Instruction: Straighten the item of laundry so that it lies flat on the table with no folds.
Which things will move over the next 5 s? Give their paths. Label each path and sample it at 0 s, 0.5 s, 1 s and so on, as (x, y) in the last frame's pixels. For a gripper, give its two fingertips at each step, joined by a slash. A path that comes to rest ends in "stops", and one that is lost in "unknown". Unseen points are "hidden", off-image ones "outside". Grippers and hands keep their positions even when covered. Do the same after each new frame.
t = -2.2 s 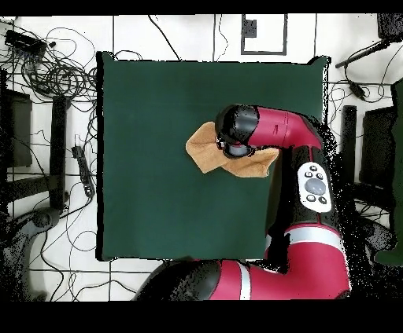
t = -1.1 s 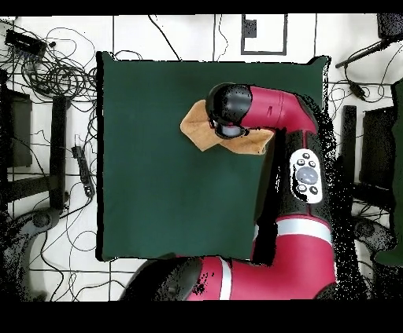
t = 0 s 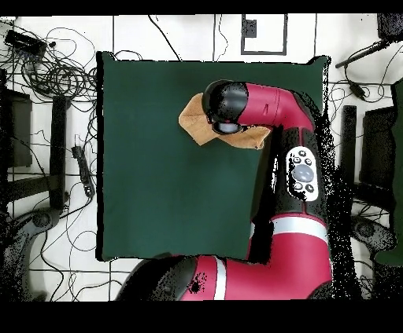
gripper: (227, 118)/(228, 118) (227, 120)/(228, 120) (228, 121)/(229, 121) (228, 121)/(229, 121) (228, 121)/(228, 121) (226, 124)/(227, 124) (225, 126)/(225, 126) stops

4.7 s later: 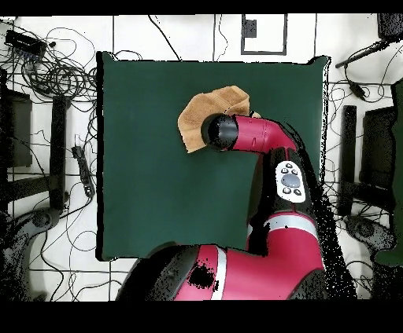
orange towel: (220, 120) (220, 121) (226, 124) (227, 124) (227, 124) (228, 127) (228, 128) (229, 117) (229, 116) (228, 113) (225, 108)
gripper: (225, 126)/(225, 126) (226, 128)/(227, 128) (233, 127)/(233, 127) (234, 126)/(234, 126) (234, 126)/(234, 126) (232, 127)/(233, 127) (229, 125)/(229, 125) (233, 111)/(233, 111) (232, 110)/(232, 110) (231, 107)/(232, 107) (229, 106)/(230, 106)

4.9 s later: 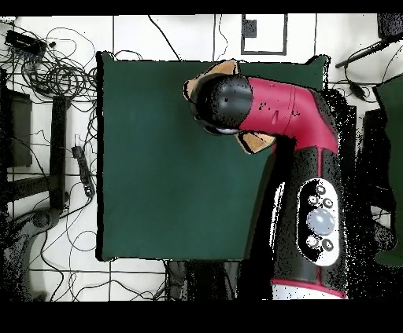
orange towel: (227, 107) (219, 112) (215, 116) stops
gripper: (230, 105)/(231, 105) (222, 119)/(222, 119) (217, 134)/(217, 134) (217, 135)/(218, 135) (219, 134)/(220, 134) (218, 136)/(219, 136) (219, 132)/(220, 132) (219, 132)/(220, 132) (219, 133)/(220, 133) (222, 137)/(222, 137) (223, 135)/(223, 135)

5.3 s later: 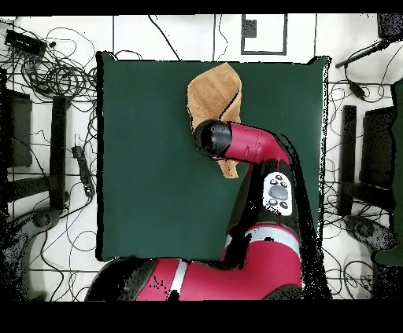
gripper: (222, 136)/(223, 136) (222, 135)/(222, 135) (222, 133)/(222, 133) (220, 135)/(221, 135) (220, 135)/(221, 135) (220, 135)/(220, 135) (220, 135)/(220, 136) (219, 136)/(220, 136) (219, 136)/(219, 136) (216, 136)/(223, 136) (212, 135)/(225, 136)

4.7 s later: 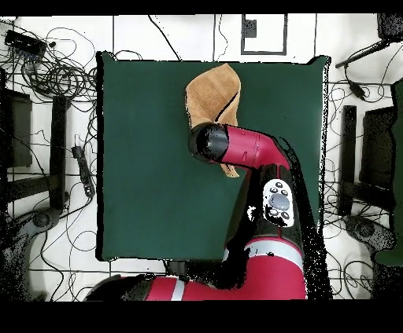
gripper: (219, 136)/(219, 136) (213, 135)/(225, 136) (212, 135)/(225, 136) (212, 135)/(225, 136) (218, 133)/(230, 134) (223, 128)/(235, 130) (222, 131)/(234, 132) (219, 131)/(231, 132) (207, 131)/(219, 131) stops

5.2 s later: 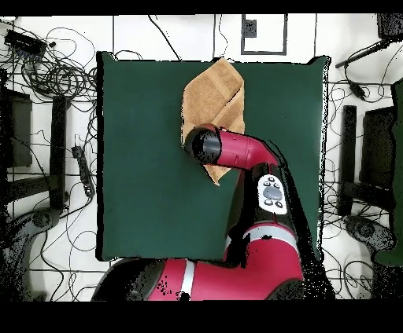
gripper: (206, 131)/(219, 131) (214, 131)/(226, 132) stops

